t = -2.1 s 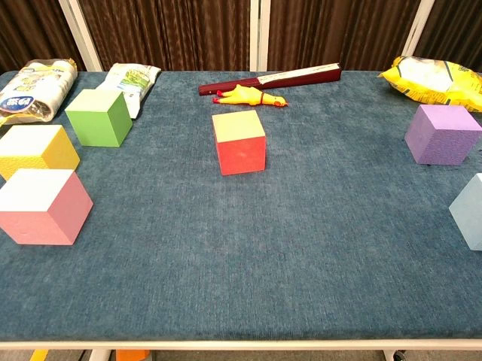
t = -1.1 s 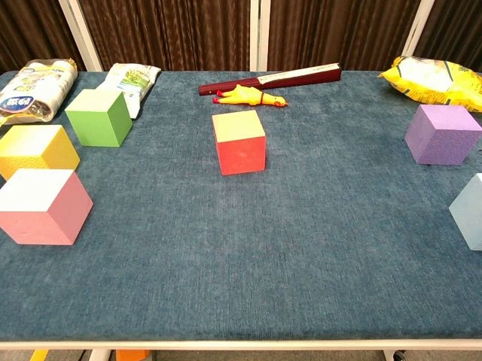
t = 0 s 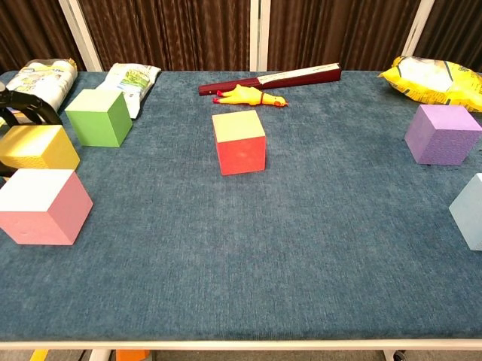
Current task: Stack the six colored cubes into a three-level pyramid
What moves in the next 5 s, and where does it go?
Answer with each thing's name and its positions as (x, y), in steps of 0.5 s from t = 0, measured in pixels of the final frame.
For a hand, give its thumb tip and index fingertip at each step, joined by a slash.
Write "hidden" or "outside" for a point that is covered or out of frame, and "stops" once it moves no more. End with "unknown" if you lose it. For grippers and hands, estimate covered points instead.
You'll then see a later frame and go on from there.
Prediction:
yellow cube: (36, 153) (38, 140) (104, 117) (153, 131) (178, 135) (188, 140) (205, 139) (203, 143) (210, 139) stops
red cube: (240, 142) (240, 142) (240, 142) (240, 142) (240, 142) (243, 143) (255, 144) (254, 144) (257, 143) stops
left robot hand: (21, 174)/(61, 126) (36, 154)/(60, 108) (103, 128)/(129, 80) (158, 141)/(178, 100) (185, 145)/(201, 106) (196, 150)/(211, 110) (213, 149)/(229, 109) (211, 154)/(227, 114) (218, 151)/(233, 111) stops

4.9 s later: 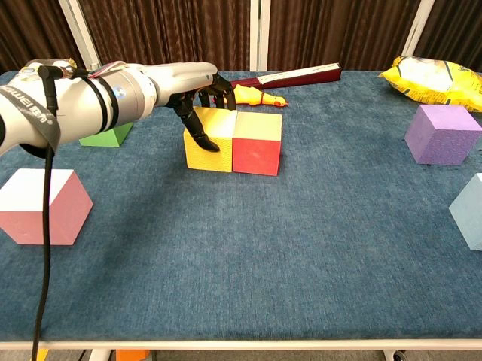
green cube: (99, 117) (99, 117) (99, 117) (99, 117) (99, 117) (99, 117) (99, 117) (99, 117) (99, 118) (115, 120) (146, 124)
left robot hand: (219, 150)/(233, 110) (221, 151)/(237, 111) (223, 156)/(246, 105) (218, 154)/(247, 94) (186, 129)/(211, 63) (122, 103)/(144, 34) (87, 106)/(111, 36) (89, 114)/(112, 52) (99, 127)/(116, 78) (113, 131)/(125, 91) (145, 136)/(157, 94)

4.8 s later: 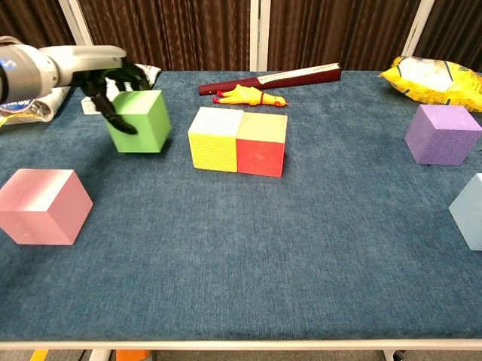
green cube: (138, 121) (157, 129) (169, 132) (172, 134) (175, 136) stops
left robot hand: (136, 132)/(148, 90) (157, 141)/(170, 99) (171, 145)/(183, 103) (176, 147)/(187, 104) (178, 150)/(189, 106) (180, 151)/(194, 107) (177, 155)/(197, 103) (166, 151)/(191, 90) (101, 141)/(130, 79) (25, 152)/(59, 88) (0, 192)/(44, 121)

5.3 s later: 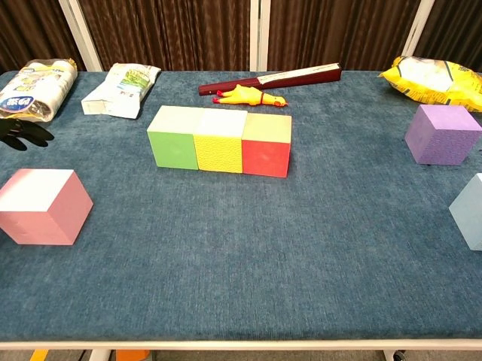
pink cube: (43, 207) (43, 207) (43, 207) (69, 154) (139, 88) (187, 78) (192, 87) (196, 93) (196, 98) stops
left robot hand: (0, 214)/(53, 138) (8, 229)/(63, 147) (27, 228)/(62, 170) (55, 171)/(84, 114) (127, 101)/(153, 47) (179, 89)/(201, 40) (187, 98)/(206, 51) (192, 103)/(209, 59) (193, 108)/(209, 65) (193, 112)/(211, 66) (192, 117)/(220, 62)

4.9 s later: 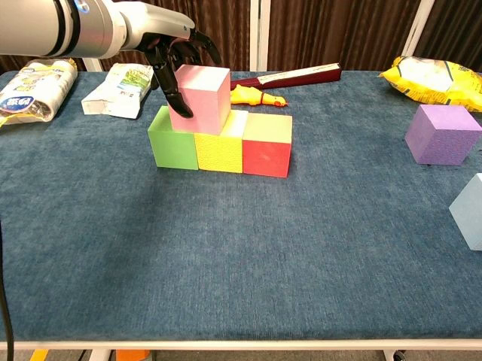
purple cube: (443, 135) (443, 135) (443, 135) (443, 135) (443, 135) (443, 135) (443, 135) (443, 135) (443, 135) (441, 126) (417, 90)
left robot hand: (191, 117)/(219, 64) (193, 119)/(224, 54) (188, 117)/(219, 51) (189, 114)/(215, 64) (191, 114)/(216, 64) (193, 116)/(220, 59) (179, 106)/(207, 35) (83, 62)/(107, 6) outside (10, 14)/(19, 0) outside
right robot hand: outside outside outside outside outside outside outside outside (465, 144)/(434, 77) (444, 133)/(421, 87) (424, 95)/(404, 44)

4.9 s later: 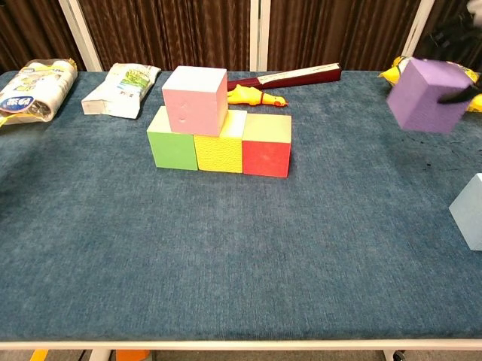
purple cube: (432, 96) (361, 68) (302, 83) (277, 89) (264, 92) (256, 95) (255, 100) (254, 104) (253, 103) (248, 103) (249, 104)
right robot hand: (438, 101)/(419, 50) (367, 71)/(346, 23) (301, 86)/(285, 38) (272, 92)/(261, 50) (258, 96)/(249, 56) (249, 99)/(239, 58) (247, 105)/(236, 50) (247, 113)/(233, 42) (240, 115)/(227, 43) (228, 114)/(217, 41) (227, 114)/(213, 41)

